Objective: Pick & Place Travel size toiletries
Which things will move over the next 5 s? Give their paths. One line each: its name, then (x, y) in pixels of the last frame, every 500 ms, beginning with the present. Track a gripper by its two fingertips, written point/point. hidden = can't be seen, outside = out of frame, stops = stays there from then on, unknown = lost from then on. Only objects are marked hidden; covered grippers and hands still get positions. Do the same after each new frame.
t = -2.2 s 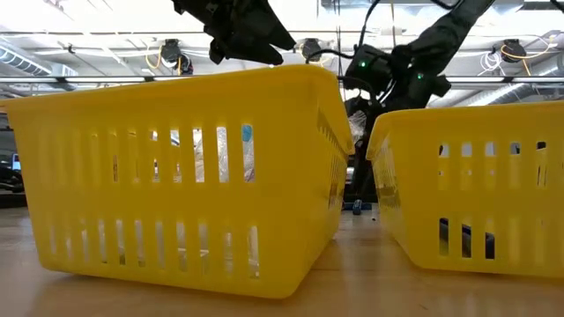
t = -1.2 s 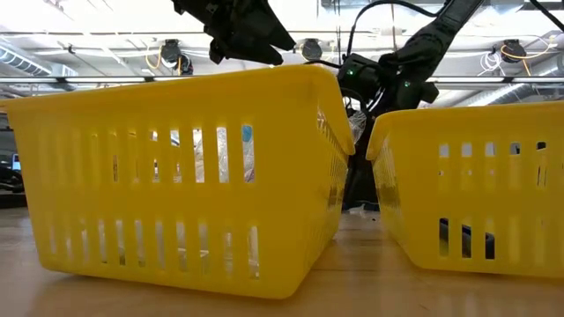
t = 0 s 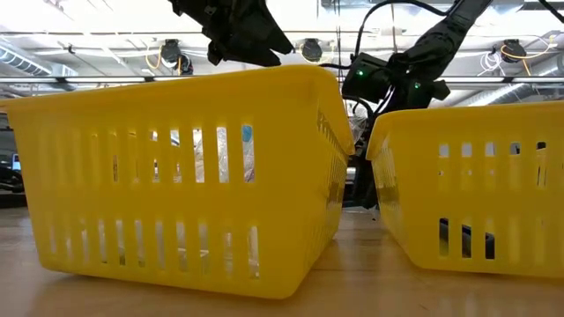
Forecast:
blue disposable razor: (362, 203) (362, 202) (362, 202) (364, 202) (452, 119) (496, 61) (483, 48) hidden hidden hidden hidden
robot's right gripper: (367, 214)/(357, 208) (360, 202)/(354, 197) (383, 229)/(377, 225) (370, 216)/(369, 215) (385, 110)/(381, 111) (504, 64)/(492, 68) (515, 87)/(470, 103) (388, 75)/(363, 87) (338, 155)/(334, 155) (332, 206)/(330, 204) (331, 219)/(328, 218)

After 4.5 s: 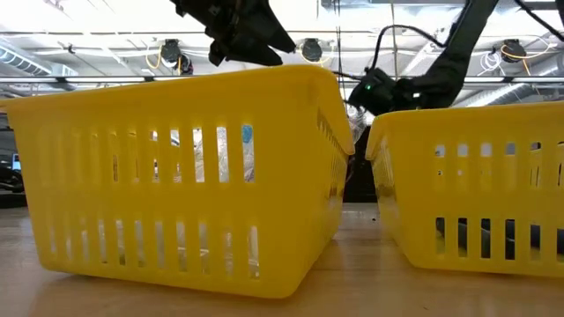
robot's left gripper: (285, 63)/(295, 49) (285, 64)/(295, 51) (285, 64)/(295, 51) (285, 64)/(295, 50) (285, 63)/(296, 49) (285, 63)/(296, 49) (285, 64)/(296, 49) (289, 90)/(302, 70) (277, 184)/(297, 173) (276, 183)/(295, 178) (284, 190)/(303, 187)
robot's right gripper: (332, 206)/(330, 204) (331, 219)/(328, 218) (333, 220)/(333, 220) (323, 151)/(323, 152) (372, 116)/(369, 117) (500, 84)/(492, 87) (529, 74)/(475, 94) (470, 27)/(436, 42) (443, 41)/(419, 50) (440, 36)/(417, 45) (440, 36)/(417, 44)

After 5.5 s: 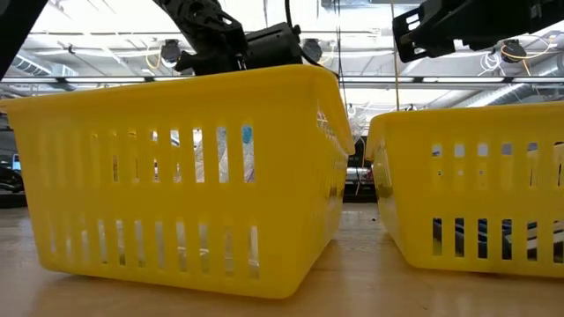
robot's left gripper: (244, 207)/(261, 210) (245, 206)/(261, 211) (251, 208)/(252, 208) (276, 162)/(276, 162) (271, 176)/(283, 175) (267, 185)/(285, 183) (264, 208)/(278, 209) (264, 208)/(274, 209) (257, 204)/(276, 204) (261, 199)/(281, 198) (255, 196)/(274, 197)
robot's right gripper: (434, 39)/(414, 46) (422, 55)/(405, 61) (423, 55)/(405, 61) (423, 55)/(405, 61) (423, 55)/(405, 61) (423, 55)/(405, 61) (423, 56)/(405, 61) (423, 56)/(405, 62) (423, 56)/(406, 62) stops

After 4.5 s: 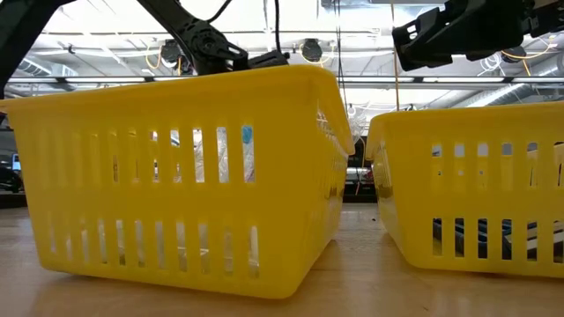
blue disposable razor: hidden hidden hidden hidden hidden (330, 49) (327, 33) (325, 20) (348, 31) (413, 30) (440, 25)
robot's left gripper: (261, 199)/(281, 198) (255, 196)/(274, 197) (250, 216)/(269, 219) (257, 224)/(258, 225) (280, 140)/(280, 140) (326, 57)/(327, 56) (348, 5)/(349, 4) (348, 5)/(349, 3) (345, 9)/outside outside outside
robot's right gripper: (424, 58)/(406, 64) (425, 60)/(407, 65) (425, 59)/(407, 65) (425, 59)/(407, 65) (416, 71)/(401, 75) (379, 41)/(369, 47) (357, 5)/(350, 15) outside/(337, 8) (341, 2)/(340, 4) (392, 20)/(388, 25) outside/(454, 27)

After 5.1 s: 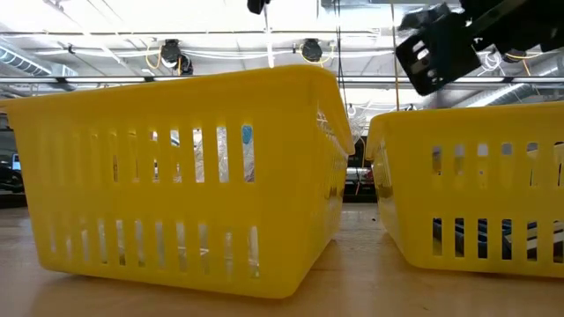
robot's left gripper: outside outside (303, 31)/(320, 0) (263, 173)/(290, 170) (246, 223)/(272, 228) (260, 209)/(261, 209) (257, 171)/(277, 170) (245, 214)/(272, 215) (247, 206)/(267, 208) (247, 185)/(268, 182) (228, 222)/(249, 226)
robot's right gripper: outside/(427, 49) outside/(459, 99) (539, 71)/(447, 121) (539, 70)/(447, 121) (540, 74)/(447, 122) (530, 84)/(443, 129) (533, 90)/(446, 134) stops

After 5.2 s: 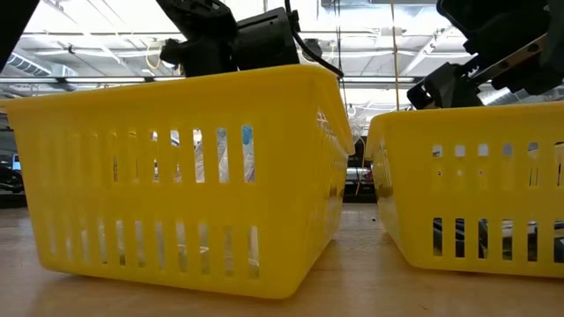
blue disposable razor: hidden hidden (316, 15) (317, 6) (319, 3) (332, 15) (385, 46) (505, 65) hidden hidden hidden
robot's left gripper: (230, 224)/(239, 226) (259, 157)/(260, 157) (313, 24)/(314, 24) (323, 9)/(323, 8) outside outside outside (297, 10)/outside (285, 12)/outside (210, 13)/outside (165, 68)/(157, 42)
robot's right gripper: (530, 91)/(444, 134) (440, 103)/(397, 136) (341, 43)/(336, 68) outside/(331, 3) outside outside (376, 1)/(373, 5) (463, 12)/(438, 36) outside outside outside

